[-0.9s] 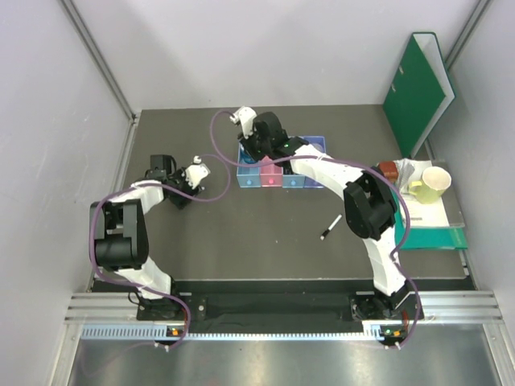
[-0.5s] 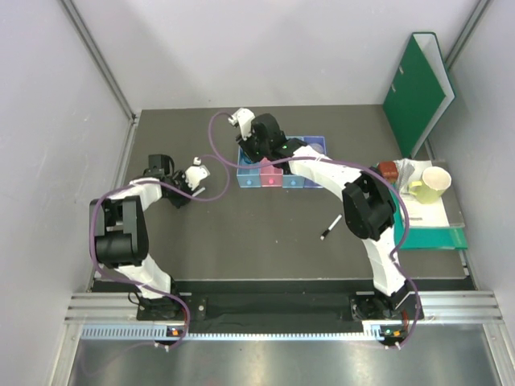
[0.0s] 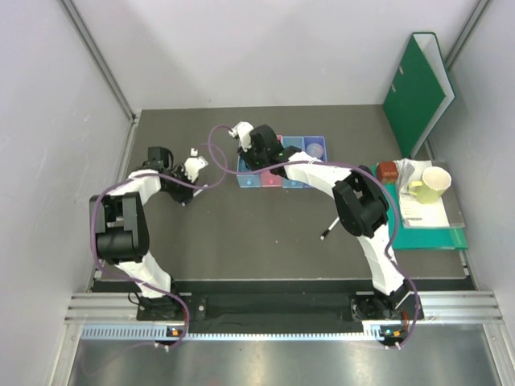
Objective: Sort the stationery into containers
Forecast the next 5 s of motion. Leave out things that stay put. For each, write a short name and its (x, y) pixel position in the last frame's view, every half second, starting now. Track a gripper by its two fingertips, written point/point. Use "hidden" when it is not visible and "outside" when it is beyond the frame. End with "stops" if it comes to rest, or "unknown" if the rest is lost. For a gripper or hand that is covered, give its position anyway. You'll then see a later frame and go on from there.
white marker with purple cap: (195, 195) (196, 171) (238, 134) (291, 136) hidden (270, 157) (269, 160) stops
white marker with black cap: (331, 227) (331, 227) (331, 227) (331, 227) (331, 227) (330, 227) (326, 226) (316, 208) (297, 167) (279, 140) (270, 151)
robot's left gripper: (192, 196)/(192, 197) (193, 173)/(194, 174) (234, 136)/(236, 137) (287, 139)/(288, 140) (273, 161)/(274, 161) (266, 155)/(267, 156) (256, 153)/(273, 160) (252, 150)/(270, 158) (227, 168)/(248, 184) (206, 170)/(228, 186) (204, 168)/(226, 184)
robot's right gripper: (248, 165)/(252, 161) (249, 167)/(269, 149) (303, 176)/(325, 166) (318, 200)/(339, 201) (319, 222)/(339, 225) (318, 226)/(335, 228) (324, 227)/(326, 227) (325, 222)/(325, 222) (311, 179)/(312, 179) (279, 141)/(280, 141) (271, 154)/(272, 153)

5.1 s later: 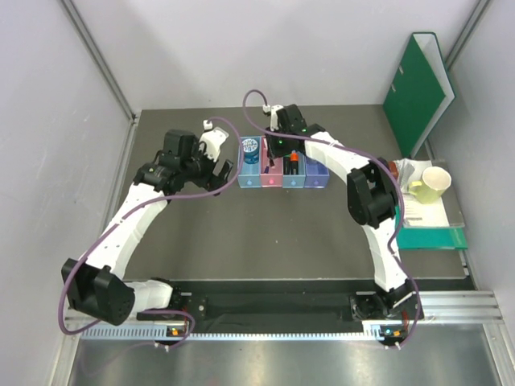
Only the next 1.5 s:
white marker with black cap: (270, 153) (278, 162) stops
robot's left gripper: (204, 167)/(227, 183) (203, 155)/(227, 171) (180, 147)/(209, 157) (177, 149)/(206, 159)
robot's right gripper: (268, 155)/(272, 154) (264, 154)/(286, 143) (337, 142)/(370, 124) (348, 159)/(381, 139)

